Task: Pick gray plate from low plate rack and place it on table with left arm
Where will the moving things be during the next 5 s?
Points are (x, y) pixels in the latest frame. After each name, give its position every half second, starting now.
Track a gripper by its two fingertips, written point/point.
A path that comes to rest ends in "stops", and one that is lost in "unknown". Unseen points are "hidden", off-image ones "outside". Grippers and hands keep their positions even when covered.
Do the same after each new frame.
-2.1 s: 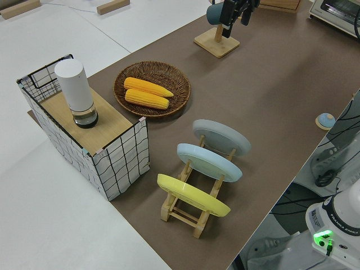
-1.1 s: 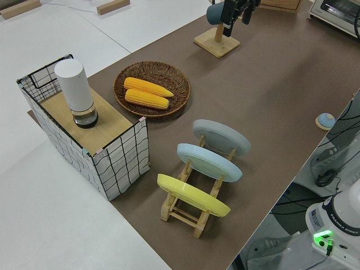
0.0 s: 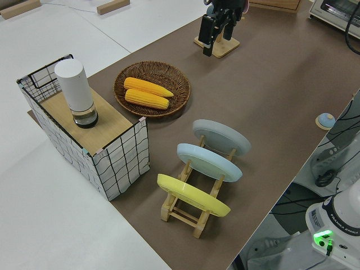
robot's left gripper: (225, 40)/(207, 54) (224, 53)/(206, 70) (226, 61)/(208, 77) (230, 70)/(212, 87) (230, 85)/(213, 101) (232, 100)/(214, 117) (229, 117)/(213, 134) (227, 126)/(211, 143) (223, 132)/(214, 141) (219, 136)/(218, 137) (219, 134)/(218, 135)

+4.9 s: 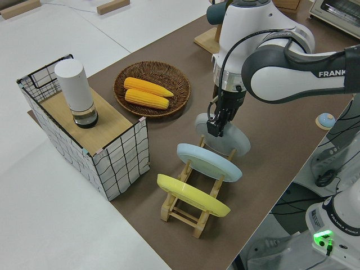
gray plate: (223, 135) (227, 124) (243, 105) (258, 86) (260, 84) (263, 82) (265, 89) (268, 95) (270, 102) (267, 105) (265, 107)
robot's left gripper: (219, 135)/(218, 136) (224, 123)/(222, 125) (239, 104)/(238, 105) (255, 86)/(254, 87) (263, 81)/(262, 82) (259, 84)/(258, 86) (259, 91)/(258, 93) (264, 97)/(263, 98) (264, 102)/(263, 104) (264, 105)/(261, 108) (269, 96)/(255, 115)

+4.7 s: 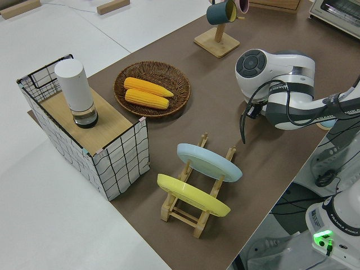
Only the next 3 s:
robot's left gripper: (266, 101)/(258, 112) (267, 93)/(253, 113) (259, 82)/(244, 102) (259, 59)/(242, 78) (259, 50)/(240, 66) (260, 53)/(239, 65) (248, 51)/(226, 62)

